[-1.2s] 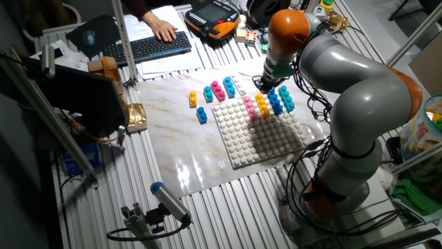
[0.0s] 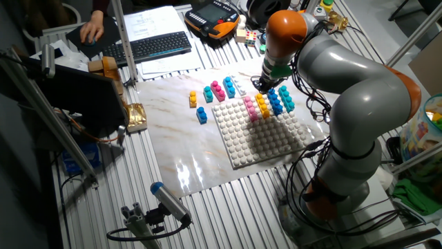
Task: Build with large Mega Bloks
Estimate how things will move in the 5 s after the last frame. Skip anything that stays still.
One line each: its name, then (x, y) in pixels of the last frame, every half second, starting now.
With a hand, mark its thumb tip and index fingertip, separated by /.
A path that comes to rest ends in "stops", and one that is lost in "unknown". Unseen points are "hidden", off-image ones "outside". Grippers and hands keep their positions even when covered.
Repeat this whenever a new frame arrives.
human hand: (97, 39)/(90, 43) (97, 39)/(91, 43) (97, 38)/(91, 42) (97, 38)/(91, 42) (97, 38)/(91, 42) (97, 38)/(92, 42) (97, 38)/(92, 42) (97, 38)/(92, 42) (97, 38)/(92, 42) (97, 38)/(92, 42) (137, 33)/(133, 38)

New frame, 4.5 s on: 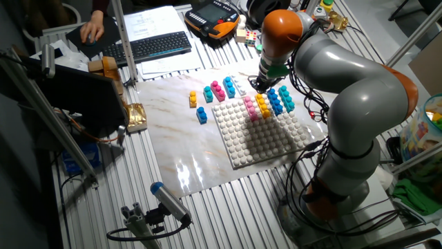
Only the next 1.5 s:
human hand: (97, 38)/(92, 42) (137, 33)/(133, 38) (170, 30)/(168, 36) (178, 33)/(175, 40)

